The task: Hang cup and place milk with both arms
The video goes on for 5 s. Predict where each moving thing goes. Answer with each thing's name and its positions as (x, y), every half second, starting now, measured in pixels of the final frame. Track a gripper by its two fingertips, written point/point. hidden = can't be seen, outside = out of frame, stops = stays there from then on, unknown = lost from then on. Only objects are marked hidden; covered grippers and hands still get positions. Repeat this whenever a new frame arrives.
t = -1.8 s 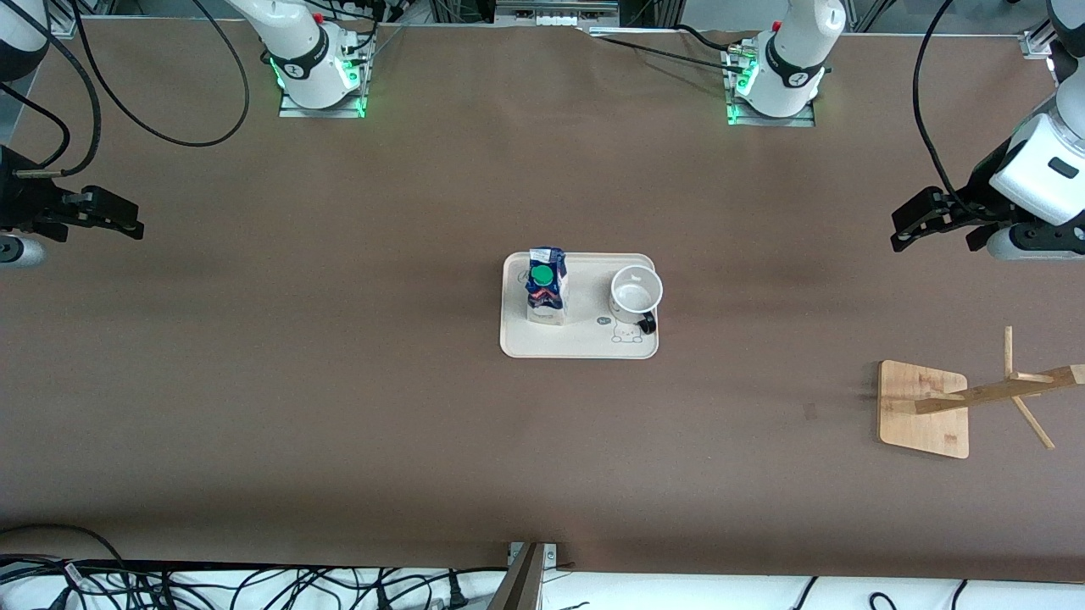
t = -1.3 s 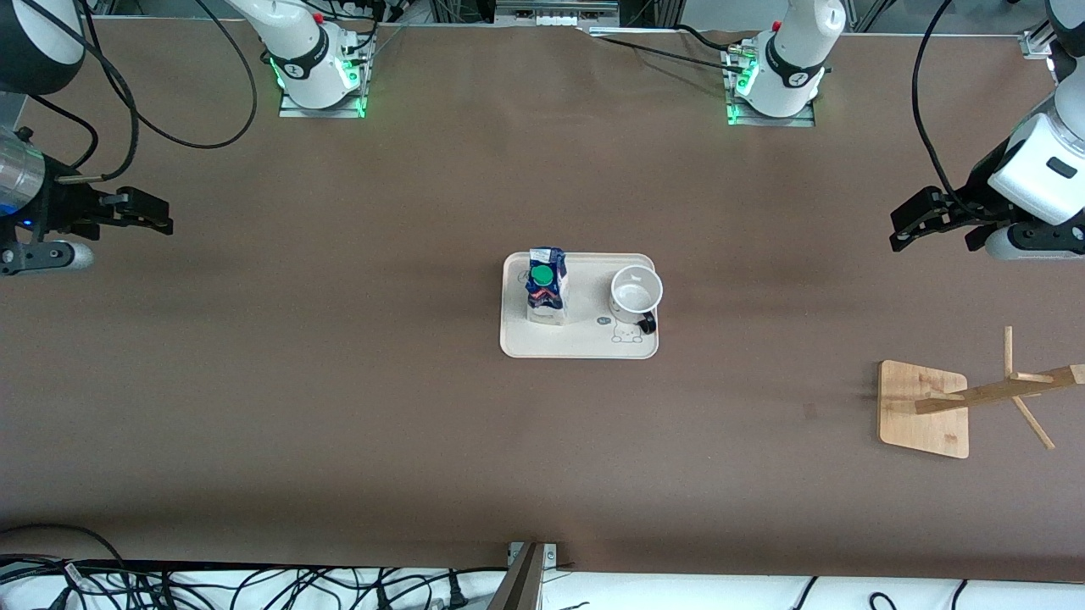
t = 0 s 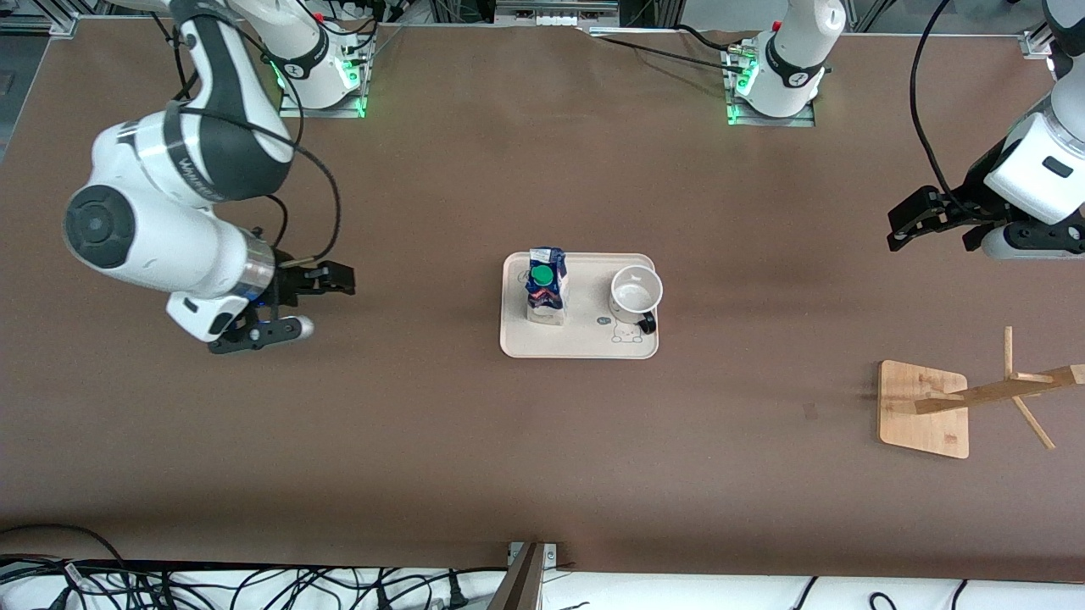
blue and white milk carton: (546, 285) (546, 285) (546, 285) (546, 285) (546, 285) (546, 286) (545, 288) (544, 291) (540, 294) (534, 295) (500, 288)
robot's right gripper: (297, 300)/(350, 289) (361, 287)/(414, 282) (422, 270)/(474, 275) (471, 254)/(519, 270) (511, 249)/(556, 266) (513, 254)/(559, 269) (509, 261)/(556, 274) (500, 272)/(547, 284) (504, 276)/(543, 285) (514, 281)/(536, 286) (523, 272)/(546, 277)

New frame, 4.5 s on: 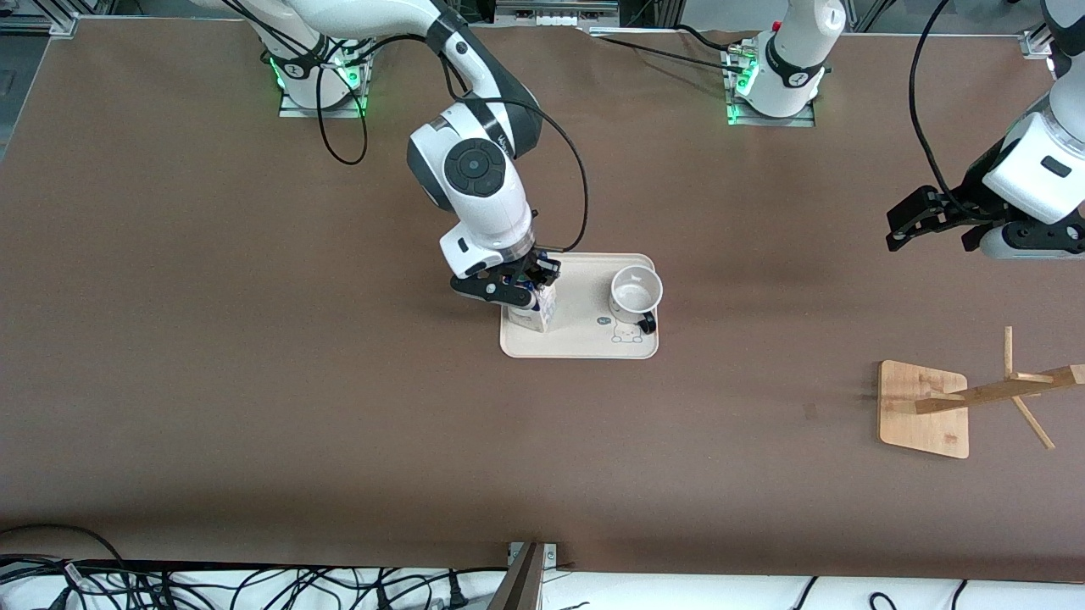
blue and white milk carton: (534, 295) (499, 288) (464, 282) (369, 276) (258, 263) (228, 273) (233, 296) (253, 307) (275, 315) (280, 308) (280, 307)
robot's left gripper: (892, 244)/(962, 245) (892, 244)/(962, 245) (886, 244)/(954, 245) (863, 252)/(927, 254) (831, 248)/(893, 251) (702, 258)/(758, 255) (608, 297)/(654, 287) (579, 300)/(622, 289) (586, 298)/(627, 287) (607, 307)/(634, 300) (620, 308)/(624, 308)
robot's right gripper: (514, 281)/(536, 286) (523, 270)/(546, 275) (466, 244)/(494, 248) (342, 259)/(372, 260) (211, 254)/(243, 252) (174, 256)/(205, 253) (198, 290)/(226, 288) (225, 310)/(251, 308) (249, 307)/(274, 303) (253, 301)/(277, 296) (238, 302)/(283, 292)

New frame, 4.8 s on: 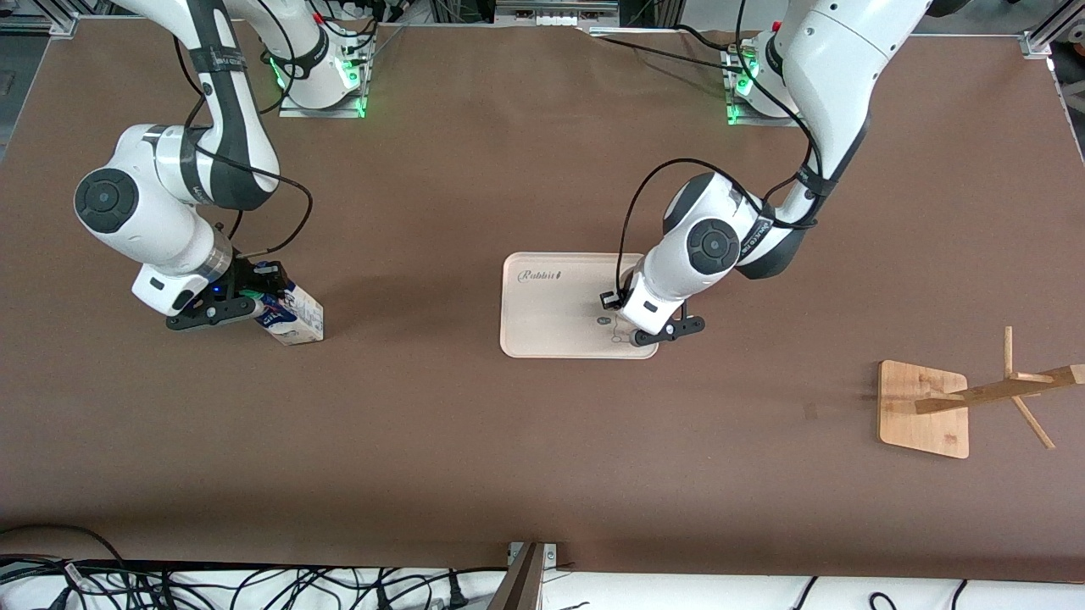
white smiley mug: (637, 297) (678, 312) (808, 313) (909, 327) (951, 319) (973, 329) (994, 340) (1011, 352) (1005, 371) (999, 389) (996, 392)
robot's left gripper: (614, 305)/(623, 303) (648, 321)/(651, 320) (793, 307)/(798, 307) (895, 319)/(899, 318) (947, 307)/(952, 307) (974, 319)/(978, 320) (984, 331)/(989, 332) (1004, 332)/(1009, 332) (982, 338)/(1007, 341) (955, 324)/(1020, 333) (883, 269)/(949, 278)
robot's right gripper: (248, 301)/(279, 294) (214, 298)/(266, 288) (126, 269)/(188, 258) (101, 257)/(165, 257) (40, 243)/(111, 245) (45, 237)/(117, 239) (68, 240)/(142, 245) (53, 235)/(121, 243) (45, 241)/(114, 245) (57, 245)/(127, 245) (54, 247)/(125, 242)

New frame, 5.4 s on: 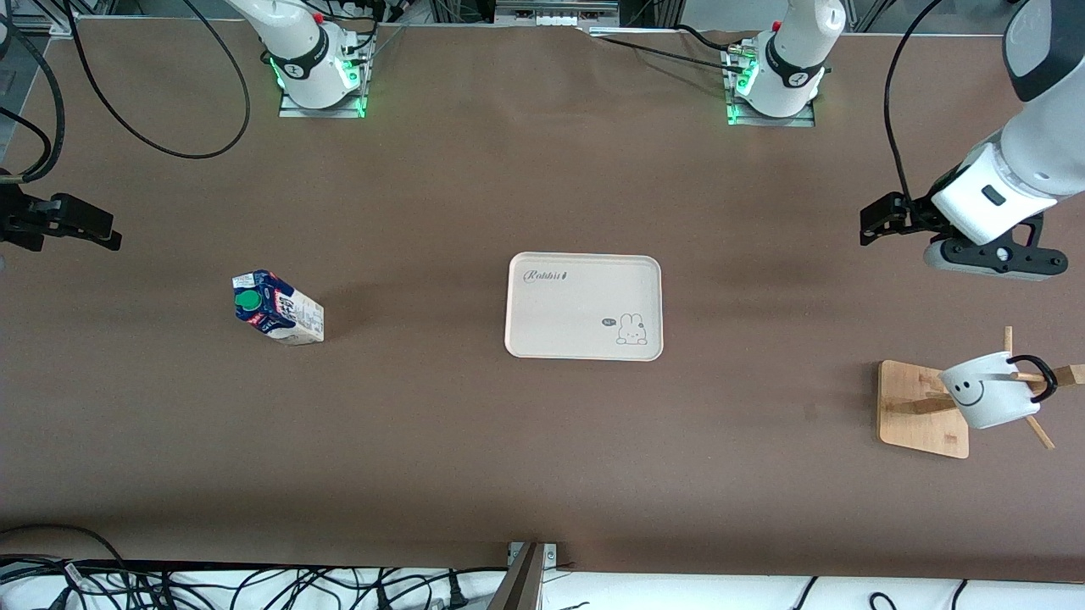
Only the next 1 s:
robot's left gripper: (863, 239)/(928, 247) (882, 224)/(948, 228) (892, 224)/(958, 224)

